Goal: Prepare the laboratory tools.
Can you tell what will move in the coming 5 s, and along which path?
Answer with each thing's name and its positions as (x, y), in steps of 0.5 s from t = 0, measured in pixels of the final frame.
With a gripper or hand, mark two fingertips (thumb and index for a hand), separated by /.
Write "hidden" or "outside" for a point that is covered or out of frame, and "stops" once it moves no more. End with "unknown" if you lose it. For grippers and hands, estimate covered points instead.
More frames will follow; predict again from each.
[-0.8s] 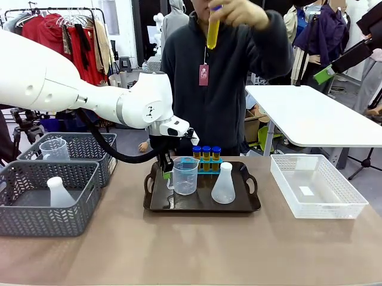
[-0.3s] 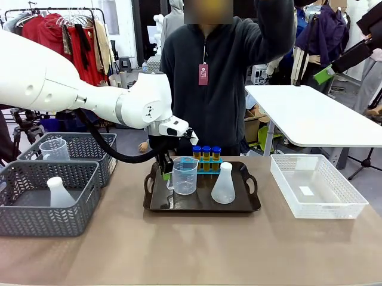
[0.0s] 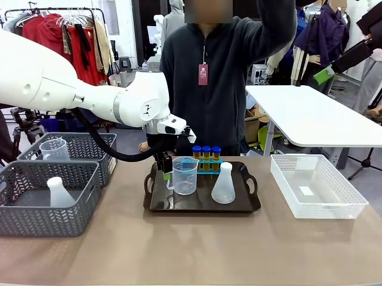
blue-capped test tube with yellow liquid: hidden hidden hidden (200, 60) (194, 101) (188, 149) (188, 158) stops
hand on the right: outside outside outside (204, 48)/(196, 44) (197, 90)/(189, 88) (191, 138)/(183, 139) (196, 135)/(188, 136) (214, 135)/(207, 136) (247, 154)/(243, 156) (251, 154)/(253, 159) (240, 154)/(242, 159)
hand on the left: outside outside (173, 154)/(169, 159) (173, 154)/(169, 159) (173, 154)/(169, 159) (174, 153)/(170, 158) (177, 152)/(174, 158) (180, 152)/(177, 158) (181, 154)/(178, 159) (178, 154)/(175, 159) (172, 155)/(168, 160)
robot's left gripper: (167, 179)/(162, 171) (167, 174)/(159, 162) (161, 165)/(153, 152) (155, 156)/(148, 144) (157, 157)/(150, 145) (155, 152)/(147, 141) (144, 118)/(137, 112) (135, 91)/(131, 86) (133, 73)/(129, 65) stops

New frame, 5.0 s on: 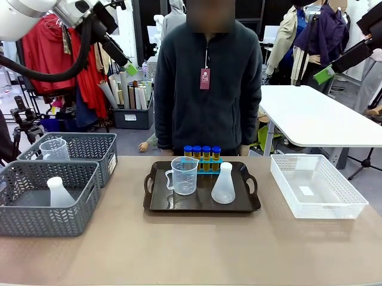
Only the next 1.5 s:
hand on the right: (240, 154)/(242, 159) (232, 154)/(235, 159) (230, 153)/(232, 157) outside
hand on the left: (172, 155)/(168, 160) (165, 154)/(162, 159) (164, 152)/(162, 157) outside

